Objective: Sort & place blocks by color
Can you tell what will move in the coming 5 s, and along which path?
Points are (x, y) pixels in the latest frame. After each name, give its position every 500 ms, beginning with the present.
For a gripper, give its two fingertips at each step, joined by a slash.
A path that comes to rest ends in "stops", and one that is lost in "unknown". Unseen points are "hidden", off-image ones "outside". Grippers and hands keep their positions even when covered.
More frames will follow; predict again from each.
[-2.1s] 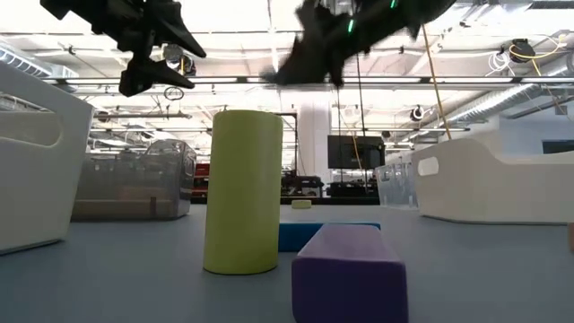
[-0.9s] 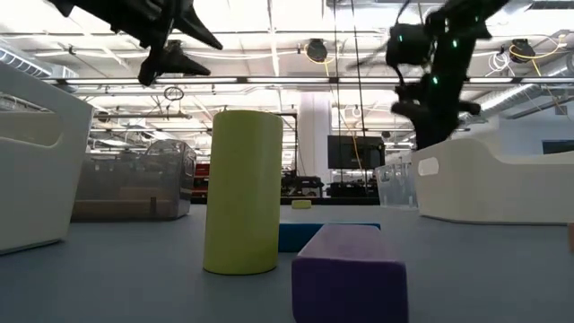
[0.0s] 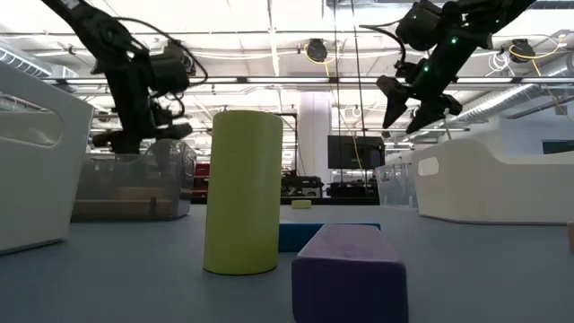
robot's left gripper: (147, 178)/(168, 176) (145, 191)/(166, 191) (149, 197)/(156, 197) (180, 177)/(183, 176) (237, 39)/(238, 36) outside outside outside outside outside outside
robot's right gripper: (384, 128)/(406, 133) (385, 124)/(406, 129) (386, 124)/(406, 129) (386, 124)/(406, 129) (375, 119)/(394, 128) (349, 84)/(362, 100) (334, 40)/(337, 67) (329, 46)/(331, 73) (330, 82)/(339, 99) (302, 109)/(315, 118) (290, 167)/(309, 168)

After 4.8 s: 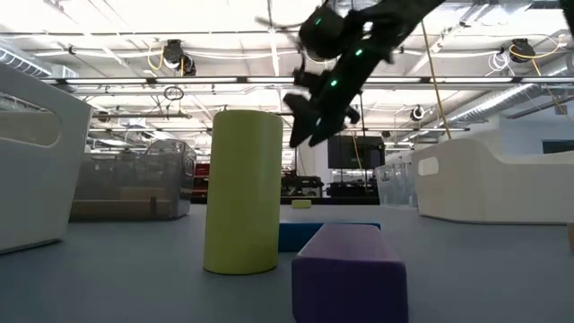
small yellow-green block: (301, 205) (301, 205) (301, 205) (300, 205) (298, 205) hidden hidden (257, 5) (256, 17) stops
robot's left gripper: outside outside outside outside outside (193, 60)/(190, 29) (240, 1)/outside (258, 8)/outside (266, 36)/(268, 10) (267, 28)/(268, 19) (267, 21)/(268, 13)
robot's right gripper: (293, 148)/(311, 147) (289, 182)/(307, 182) (296, 194)/(311, 193) (302, 217)/(311, 215) (295, 162)/(301, 163) (283, 3)/(287, 12) outside (258, 3)/(263, 6) (257, 25)/(262, 28) (257, 25)/(263, 29) (288, 11)/(297, 25)

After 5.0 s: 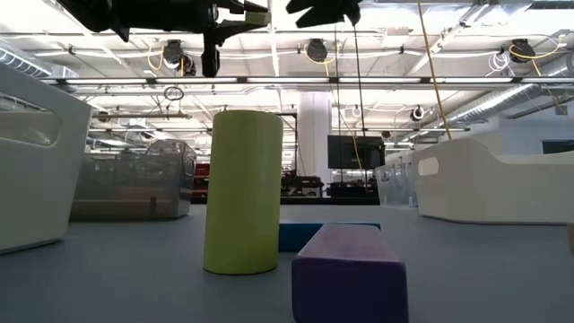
yellow-green cylinder: (243, 192) (243, 192) (243, 192) (243, 192) (243, 192) (240, 191) (242, 191) (247, 180) (240, 151) (219, 9) hidden
robot's left gripper: (267, 21)/(268, 13) outside outside outside outside outside outside outside outside outside outside
robot's right gripper: (288, 11)/(297, 25) (304, 7)/(310, 29) outside outside outside/(255, 39) (218, 88)/(217, 128) (217, 98)/(214, 142) (233, 136)/(228, 177) (228, 153)/(227, 172) outside/(213, 3) outside

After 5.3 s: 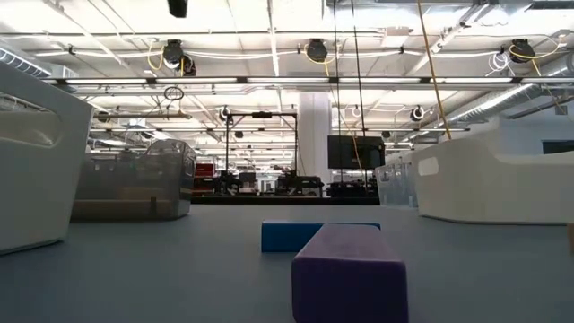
yellow-green cylinder: hidden hidden (280, 2) (284, 6) (286, 16) (264, 39) (264, 39) (265, 38) hidden hidden hidden
robot's left gripper: outside outside (255, 25)/outside (259, 30)/(260, 8) (269, 47)/(276, 19) (276, 73)/(284, 48) (280, 61)/(283, 47) (280, 53)/(282, 33) outside outside outside
robot's right gripper: outside outside outside outside/(285, 5) (283, 2)/(286, 19) (260, 27)/(265, 42) (260, 22)/(265, 42) (327, 30)/(332, 58) outside/(388, 35) outside/(413, 39) outside/(565, 79)

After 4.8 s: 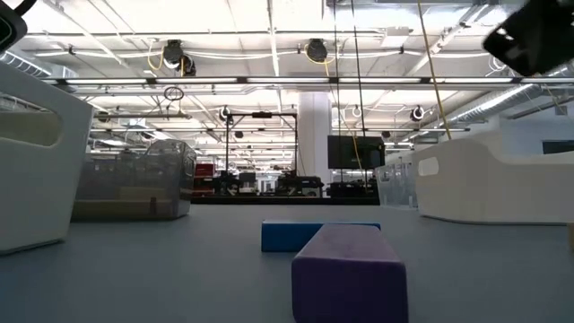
tan wooden block: (572, 238) (572, 238) (572, 238) (547, 206) (453, 89) (371, 3) (321, 3) (276, 14) (276, 16) hidden hidden
robot's left gripper: outside outside outside outside (253, 12)/outside (268, 29)/outside (279, 16)/outside (278, 34)/outside (280, 22)/(282, 12) outside outside
robot's right gripper: outside/(547, 51) outside outside outside (499, 95)/(475, 106) outside outside/(310, 1) (270, 19)/(275, 26) (266, 14)/(273, 26) (326, 4)/(330, 26) (338, 2)/(343, 27)

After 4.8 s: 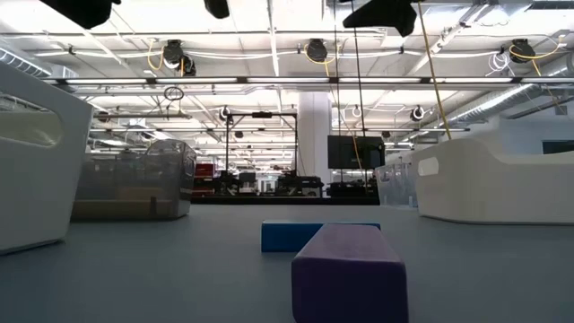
tan wooden block: hidden (264, 3) (155, 69) (144, 172) (140, 202) stops
robot's left gripper: outside (272, 2)/outside (172, 68)/(176, 59) (121, 125)/(137, 108) (121, 125)/(137, 108) (117, 126)/(132, 108) (118, 126)/(128, 109) (113, 123)/(124, 104) (166, 53)/(174, 22) outside outside
robot's right gripper: (338, 2)/(343, 27) outside/(365, 28) (449, 12)/(429, 62) outside outside outside outside outside outside outside outside

